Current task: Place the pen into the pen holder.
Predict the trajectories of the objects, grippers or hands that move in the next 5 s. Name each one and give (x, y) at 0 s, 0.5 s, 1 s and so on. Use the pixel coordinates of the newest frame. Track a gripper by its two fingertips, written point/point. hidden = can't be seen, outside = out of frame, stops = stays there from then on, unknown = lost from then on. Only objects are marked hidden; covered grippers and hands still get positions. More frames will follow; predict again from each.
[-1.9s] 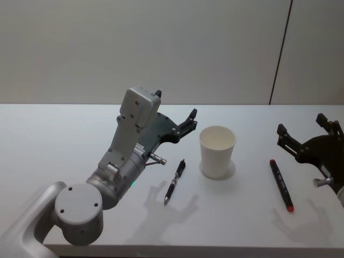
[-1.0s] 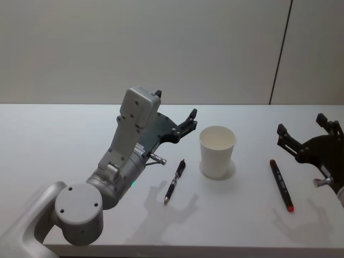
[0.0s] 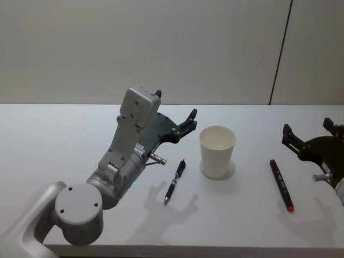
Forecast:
black marker with red ends: (282, 185) (282, 185) (282, 185) (282, 185) (282, 185) (282, 185) (282, 185) (281, 186) (280, 179) (276, 156) (269, 131)
right gripper: (286, 125)/(327, 119) (276, 137)/(315, 133) (267, 150)/(305, 147) (266, 162)/(302, 160) (264, 171)/(299, 170) (260, 177)/(294, 176) (261, 181)/(289, 180) (271, 181)/(285, 181) (276, 176)/(284, 176) (273, 156)/(282, 155) (266, 133)/(276, 132)

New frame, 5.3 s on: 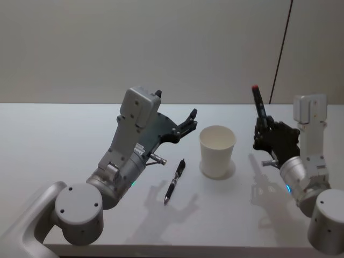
black marker with red ends: (262, 113) (245, 92) (232, 89) (223, 93) (216, 96) (214, 100) (213, 117) (218, 137) (220, 138) stops
right gripper: (260, 118)/(269, 117) (243, 100)/(253, 97) (230, 97)/(240, 94) (221, 100)/(230, 97) (214, 102)/(223, 99) (212, 105)/(222, 102) (209, 111)/(223, 106) (203, 114)/(228, 105) (205, 111)/(236, 101) (218, 103)/(252, 96) (242, 102)/(277, 99)

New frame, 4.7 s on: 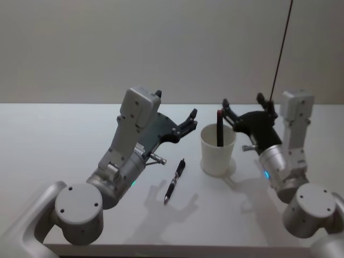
left gripper: (159, 91)/(195, 110) (159, 91)/(195, 110) (159, 91)/(195, 110) (157, 94)/(192, 112) (150, 105)/(185, 120) (145, 130)/(179, 142) (148, 150)/(179, 162) (146, 157)/(176, 169) (144, 162)/(172, 174) (150, 164)/(177, 177) (154, 167)/(180, 180)
right gripper: (225, 100)/(260, 94) (252, 104)/(289, 102) (272, 109)/(310, 110) (280, 113)/(319, 114) (283, 114)/(323, 116) stops

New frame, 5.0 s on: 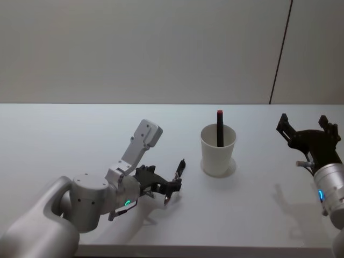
black ballpoint pen: (175, 182) (175, 182) (168, 180) (166, 178) (167, 172) (161, 152) (152, 127) (154, 101) (172, 81) (195, 70) (209, 69)
left gripper: (154, 167)/(180, 180) (155, 172)/(178, 183) (159, 175)/(173, 182) (161, 177)/(169, 180) (160, 172)/(166, 174) (154, 154)/(161, 157) (146, 130)/(153, 133) (147, 106)/(154, 110) (162, 88)/(169, 93) (182, 79)/(190, 84) (195, 78)/(202, 85)

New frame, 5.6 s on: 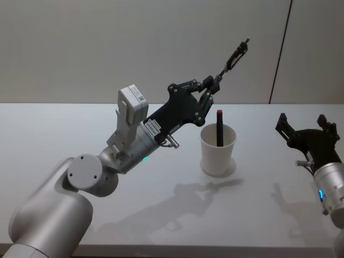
black ballpoint pen: (226, 68) (228, 68) (228, 68) (228, 68) (228, 68) (228, 68) (228, 68) (228, 68) (228, 68) (230, 67) (234, 67)
left gripper: (211, 77)/(218, 85) (212, 77)/(219, 85) (213, 77)/(220, 85) (213, 77)/(220, 85) (213, 77)/(220, 85) (213, 77)/(220, 85) (213, 77)/(220, 85) (213, 77)/(220, 85) (213, 77)/(220, 85) (212, 76)/(222, 87) (208, 72)/(226, 91)
right gripper: (283, 114)/(322, 116) (273, 108)/(309, 108) (259, 99)/(291, 96) (254, 86)/(284, 82) (249, 72)/(278, 68) (243, 61)/(269, 58) (236, 56)/(257, 54) (228, 51)/(245, 50) (225, 47)/(237, 46) (229, 45)/(238, 44) (232, 42)/(241, 41)

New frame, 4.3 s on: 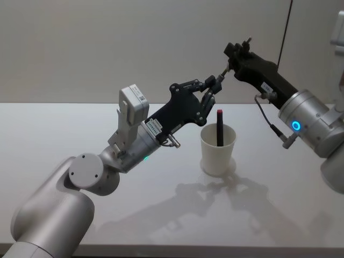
black ballpoint pen: (228, 67) (232, 67) (236, 67) (244, 68) (258, 72) (267, 76) (262, 87) (252, 100) (244, 107) (239, 113) (225, 137)
left gripper: (213, 77)/(220, 85) (210, 73)/(224, 89) (206, 70)/(229, 94) (204, 67)/(232, 96) stops
right gripper: (228, 46)/(236, 45) (231, 43)/(240, 42) (234, 40)/(243, 39) (242, 39)/(252, 38) (257, 41)/(267, 39) (267, 46)/(276, 44) (260, 57)/(269, 55) (250, 69)/(258, 67) (242, 75)/(250, 73) (235, 77)/(245, 75) (226, 78)/(243, 75)

